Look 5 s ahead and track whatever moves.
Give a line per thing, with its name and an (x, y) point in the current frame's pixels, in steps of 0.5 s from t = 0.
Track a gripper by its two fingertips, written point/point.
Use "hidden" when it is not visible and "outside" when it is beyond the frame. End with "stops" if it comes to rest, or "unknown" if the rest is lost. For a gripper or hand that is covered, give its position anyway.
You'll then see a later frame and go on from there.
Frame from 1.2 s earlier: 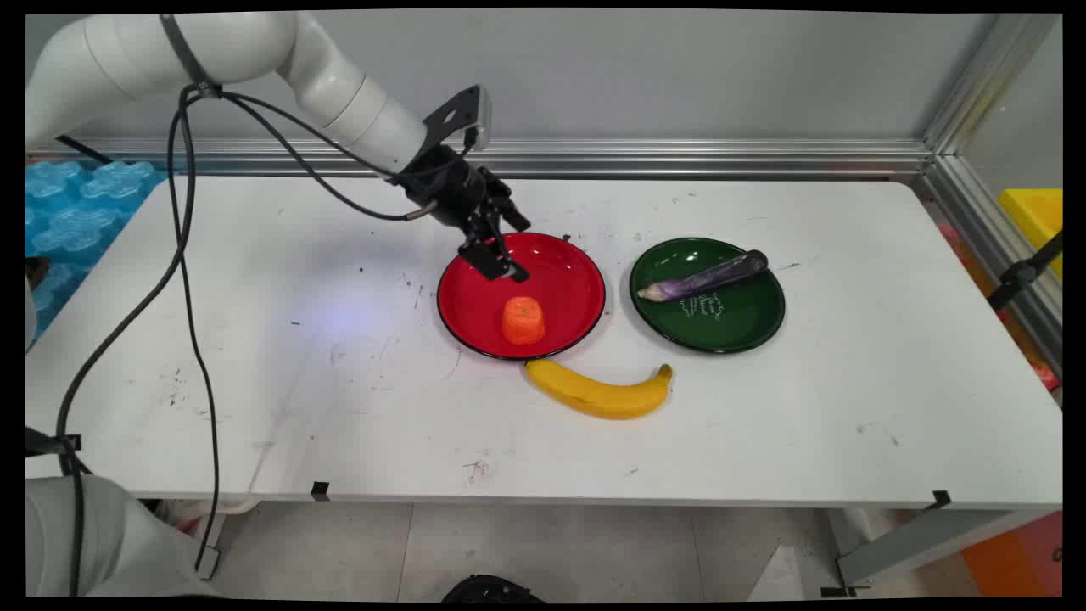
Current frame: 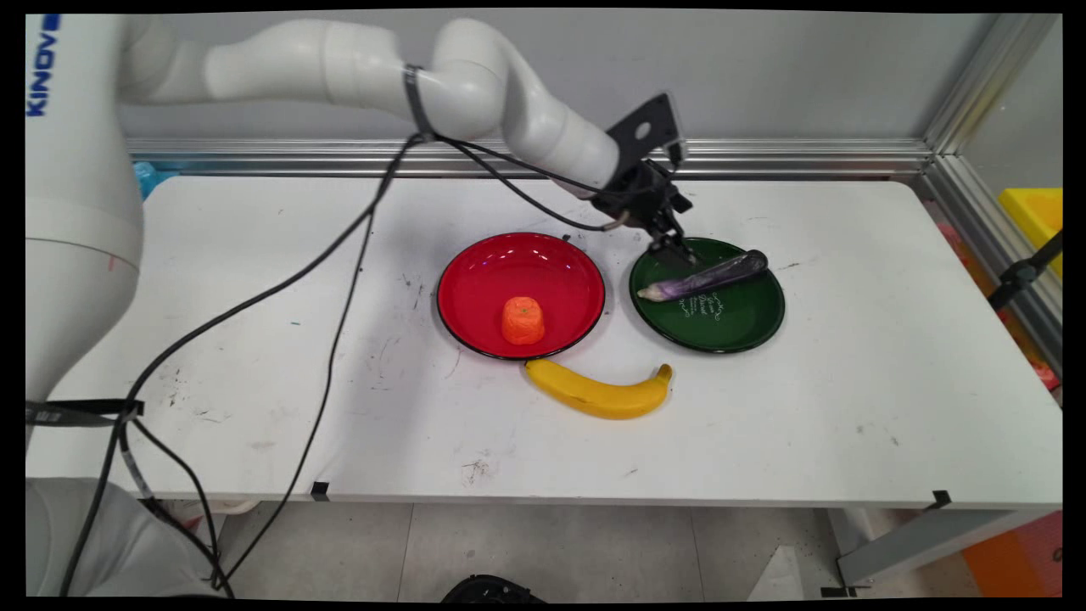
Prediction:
purple eggplant: (706, 278) (706, 278) (706, 278) (707, 278) (715, 269) (713, 250) (669, 235) (594, 237) (541, 246) (521, 257) (523, 271)
black robot gripper: (692, 263)/(689, 207) (711, 282)/(707, 224) (719, 295)/(712, 243) (718, 297)/(712, 262) (719, 283)/(715, 262) (717, 265)/(714, 243) (674, 252)/(675, 230) (597, 253)/(601, 231) (542, 261)/(548, 239) (521, 272)/(528, 250) (525, 285)/(534, 258)

